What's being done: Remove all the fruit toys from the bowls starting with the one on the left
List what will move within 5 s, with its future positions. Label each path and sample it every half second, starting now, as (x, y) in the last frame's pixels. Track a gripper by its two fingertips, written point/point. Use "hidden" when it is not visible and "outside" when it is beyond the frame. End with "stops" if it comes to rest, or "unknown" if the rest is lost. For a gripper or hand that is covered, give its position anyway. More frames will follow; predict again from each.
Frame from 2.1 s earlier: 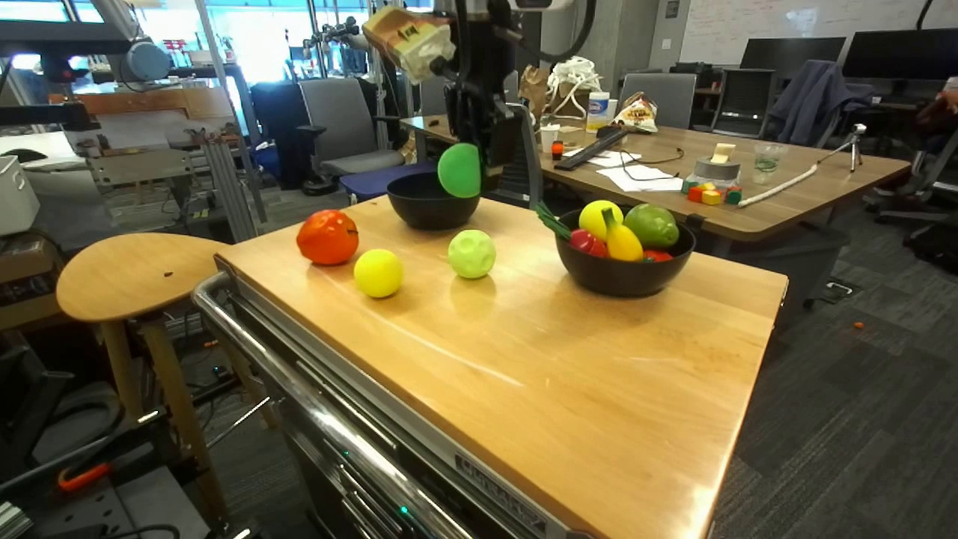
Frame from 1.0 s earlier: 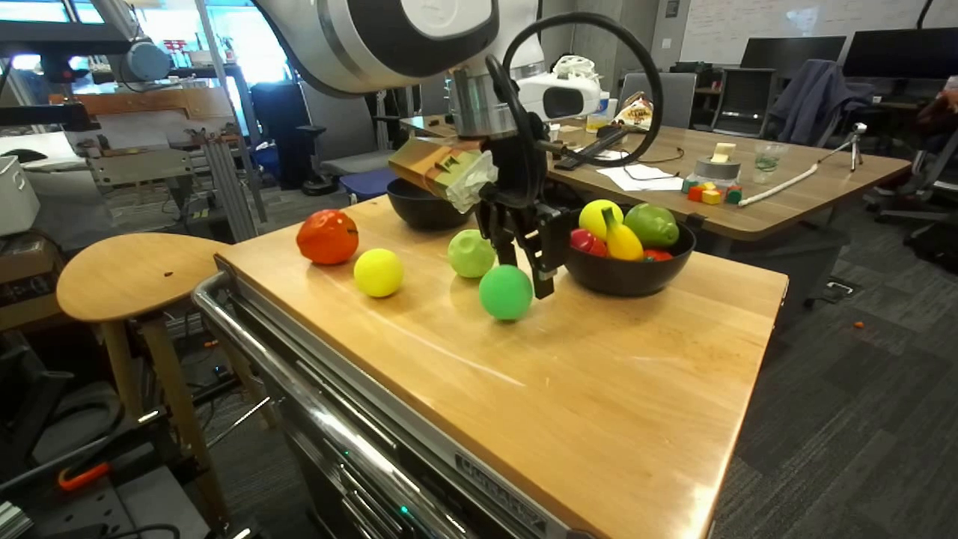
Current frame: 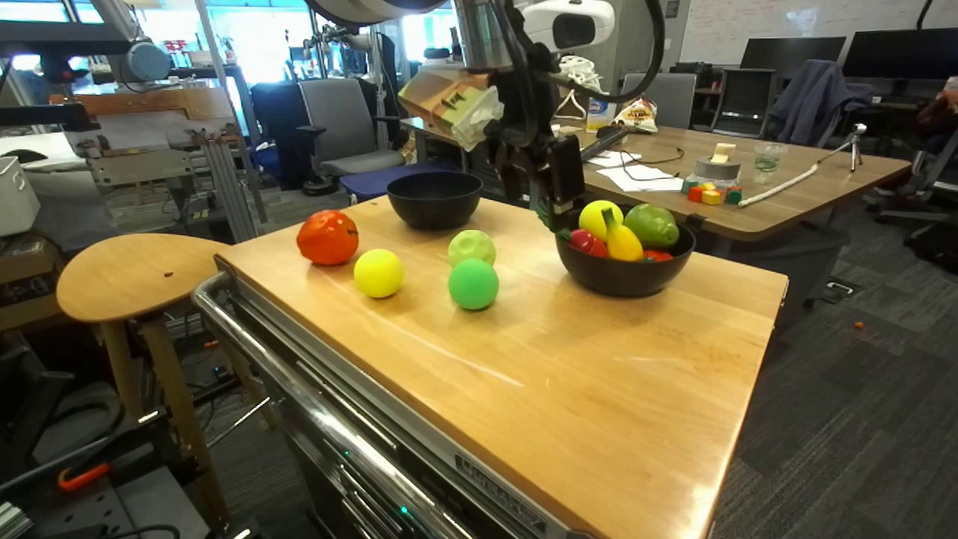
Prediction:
yellow ball: (600, 222) (600, 222) (600, 222) (601, 222) (605, 222) (610, 222) (614, 222) (614, 223) (596, 224) (561, 226) (554, 226)
green toy pear: (651, 228) (651, 228) (651, 228) (652, 227) (658, 226) (664, 225) (669, 227) (669, 230) (649, 226) (610, 220) (602, 219)
black bowl: (624, 256) (624, 256) (624, 256) (625, 256) (630, 256) (635, 256) (639, 256) (641, 257) (627, 254) (599, 248) (593, 247)
red toy strawberry: (654, 262) (654, 262) (654, 262) (655, 262) (664, 259) (673, 256) (676, 258) (671, 263) hidden hidden hidden
gripper: (558, 228)/(515, 203) (575, 201)/(535, 175) (667, 172)/(618, 154) (671, 232)/(629, 213) (640, 279)/(612, 257) (633, 272)/(617, 259) (633, 272)/(616, 258) (629, 277)/(609, 261) (623, 268)/(614, 262) (618, 257)/(616, 256) (624, 261)/(604, 247)

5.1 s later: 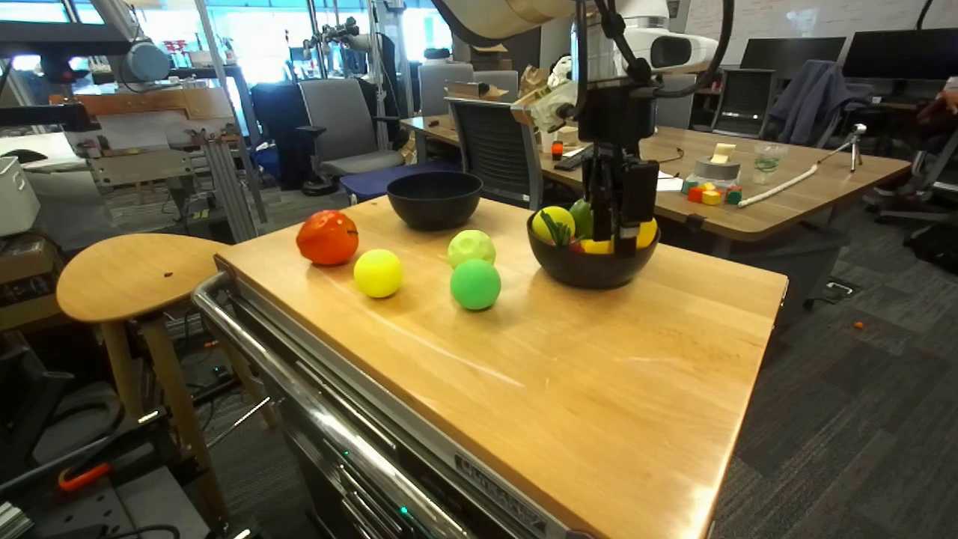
yellow toy banana: (617, 238) (617, 238) (617, 238) (615, 236) (619, 208) (640, 162) (664, 177) (671, 289) (609, 317) (593, 327) (628, 353)
red toy radish with green leaves: (570, 246) (570, 246) (570, 246) (555, 233) (560, 232) (569, 235) stops
yellow ball: (554, 226) (554, 226) (554, 226) (550, 223) (547, 207) (550, 209) (554, 225) stops
gripper: (626, 258)/(603, 243) (639, 211)/(607, 195) (650, 234)/(623, 219) (652, 236)/(640, 228) (654, 208)/(642, 202) (687, 118)/(670, 113) (742, 138)/(721, 125) (755, 295)/(733, 265) (646, 323)/(636, 296) (641, 292)/(628, 269) (685, 161)/(642, 133)

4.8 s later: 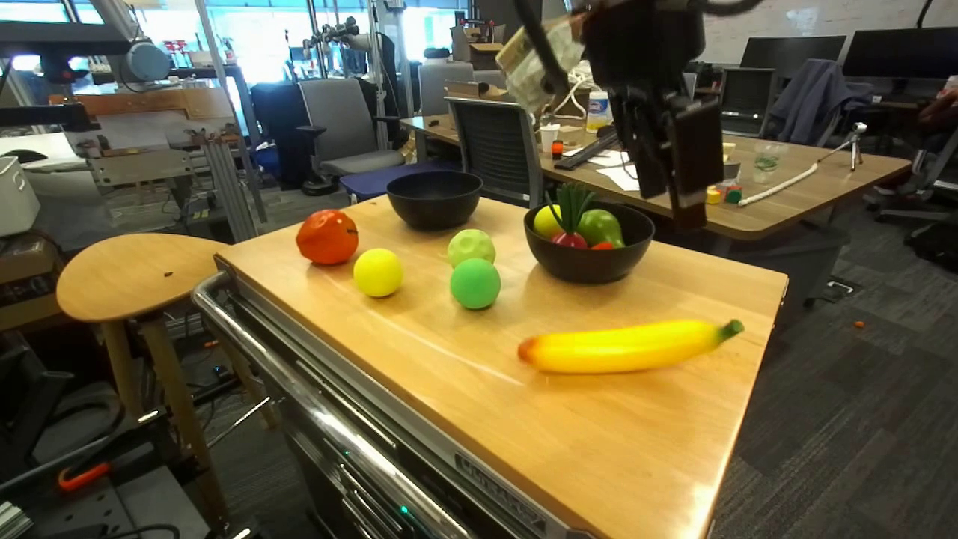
yellow toy banana: (629, 346) (627, 364) (625, 381) (624, 395) stops
red toy radish with green leaves: (570, 235) (570, 235) (570, 235) (571, 235) (574, 236) (578, 236) (602, 220) (606, 131) (600, 177) (602, 239) (604, 290)
gripper: (691, 227)/(655, 198) (620, 111)/(595, 79) (599, 134)/(577, 102) (575, 185)/(555, 157) (577, 214)/(564, 197) (572, 211)/(571, 210) (603, 194)/(602, 193) (612, 82)/(611, 80) (608, 128)/(606, 126) (606, 209)/(605, 207) (618, 251)/(609, 240)

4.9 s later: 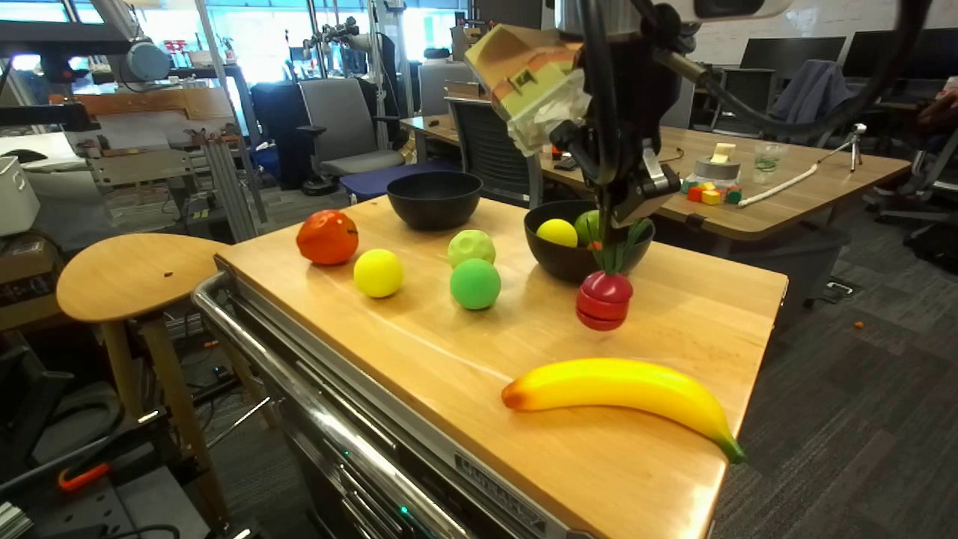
yellow ball: (557, 240) (557, 240) (557, 240) (557, 240) (557, 240) (557, 240) (557, 240) (558, 240) (562, 244) (570, 247) (572, 226)
gripper: (615, 243)/(612, 241) (627, 230)/(598, 201) (621, 153)/(556, 124) (609, 156)/(549, 126) (599, 201)/(550, 170) (600, 245)/(559, 213) (575, 234)/(549, 205) (576, 246)/(551, 214) (580, 259)/(560, 230) (582, 278)/(566, 254) (579, 266)/(567, 246)

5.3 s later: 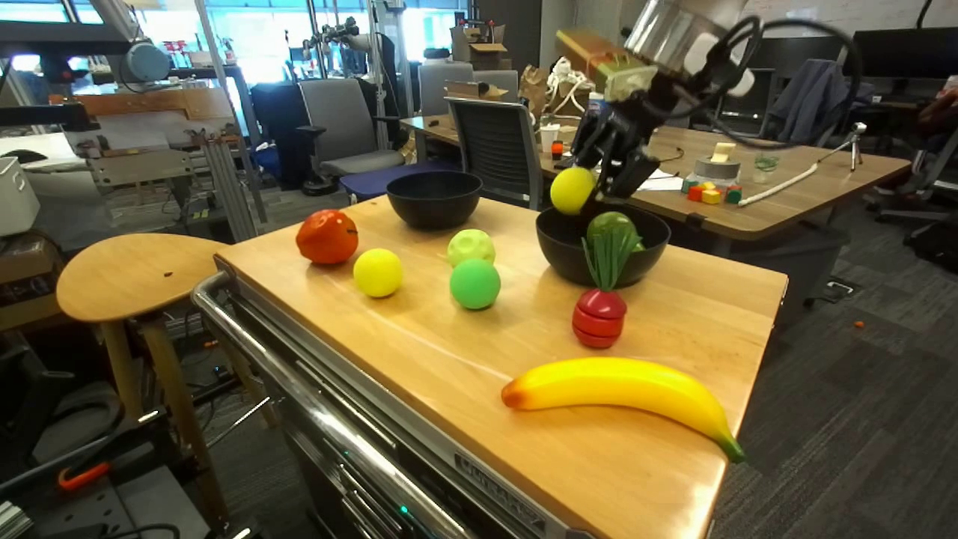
yellow ball: (573, 192) (547, 201) (522, 211) (508, 227) (519, 256) (531, 286) stops
gripper: (588, 215)/(573, 197) (578, 134)/(554, 122) (529, 188)/(506, 173) (542, 258)/(516, 245) (558, 290)/(528, 273) (558, 237)/(510, 208) (605, 159)/(547, 138) (627, 162)/(565, 144) (637, 213)/(580, 195) (639, 247)/(583, 227) (651, 264)/(593, 243)

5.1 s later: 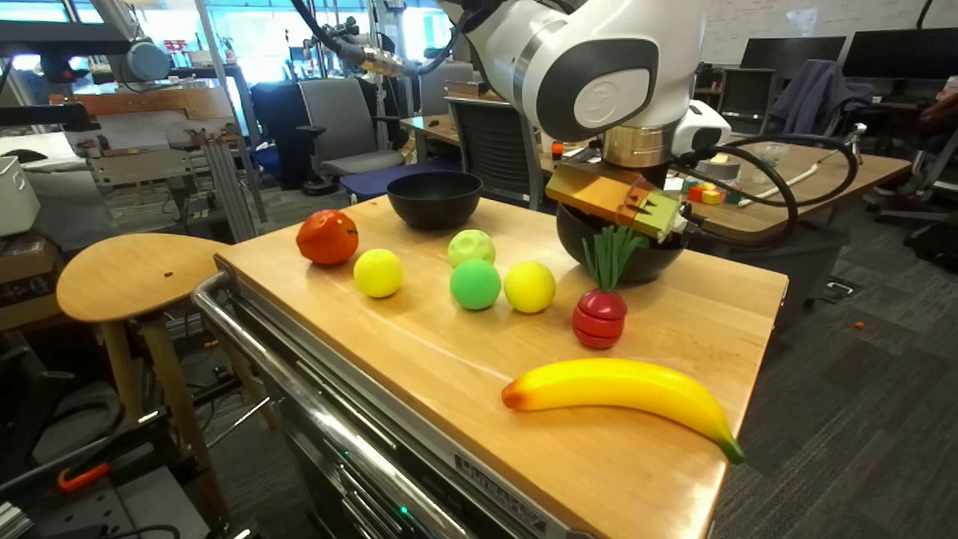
green toy pear: (623, 232) (607, 232) (587, 201) (617, 184) (683, 182) (695, 227) (685, 261) (671, 277) (656, 294) stops
gripper: (651, 264)/(593, 243) (629, 248)/(586, 233) (605, 211)/(564, 197) (643, 192)/(600, 176) (720, 198)/(675, 175) (740, 250)/(703, 215) (711, 306)/(687, 266) (686, 331)/(668, 291) (715, 270)/(674, 229) (630, 179)/(595, 147) (606, 217)/(591, 200)

